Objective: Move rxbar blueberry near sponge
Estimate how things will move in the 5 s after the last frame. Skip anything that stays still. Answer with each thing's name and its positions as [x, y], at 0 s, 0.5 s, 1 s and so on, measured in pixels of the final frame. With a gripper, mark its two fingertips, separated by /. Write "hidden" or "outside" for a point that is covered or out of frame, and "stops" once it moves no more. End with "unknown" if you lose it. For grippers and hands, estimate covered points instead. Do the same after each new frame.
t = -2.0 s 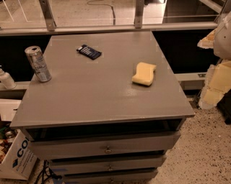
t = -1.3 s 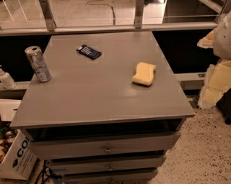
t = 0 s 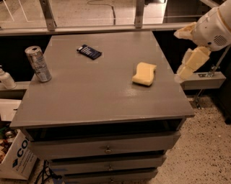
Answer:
robot gripper: [177, 80]/[175, 34] [166, 80]/[164, 37] [162, 79]/[161, 36] [153, 76]/[154, 34] [138, 68]/[143, 30] [123, 64]/[130, 33] [112, 62]/[122, 37] [103, 64]/[116, 40] [96, 66]/[109, 42] [92, 66]/[104, 41] [88, 66]/[100, 40]

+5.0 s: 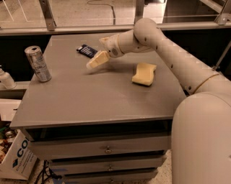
dark blue rxbar: [89, 52] [89, 52] [89, 52] [89, 52] [89, 52] [89, 52] [89, 52] [88, 52] [89, 48] [96, 45] [104, 41]
robot gripper: [88, 66]/[100, 40] [88, 66]/[101, 41] [88, 65]/[106, 42] [85, 63]/[106, 42] [82, 62]/[103, 43] [81, 61]/[100, 44] [82, 57]/[94, 47] [85, 53]/[92, 47] [87, 50]/[93, 43] [95, 46]/[101, 39] [103, 43]/[108, 35]

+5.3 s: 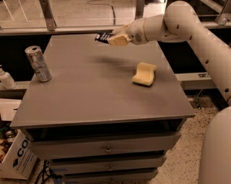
dark blue rxbar: [109, 39] [111, 40] [119, 45] [135, 50] [151, 55] [158, 56] [166, 61] [173, 68] [171, 75] [164, 80] [155, 83]
yellow sponge: [144, 74] [144, 74] [144, 74] [144, 74] [144, 74] [144, 74] [144, 74] [144, 74] [144, 74] [141, 74] [134, 74]
robot gripper: [109, 41]/[113, 32] [110, 43]/[115, 34] [119, 47]/[123, 38] [134, 52]/[138, 42] [151, 57]/[154, 48] [158, 58]/[162, 49] [167, 63]/[171, 55] [173, 71]/[177, 62] [171, 78]/[175, 70] [165, 82]/[168, 74] [154, 86]/[158, 77]

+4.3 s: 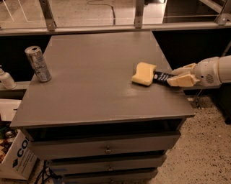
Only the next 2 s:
dark blue rxbar: [167, 79] [158, 82] [155, 83] stops
yellow sponge: [144, 74] [136, 74] [133, 74] stops
robot gripper: [168, 81]/[172, 73] [158, 84]/[162, 76] [154, 86]/[160, 76] [154, 88]/[161, 75] [154, 89]/[163, 73]

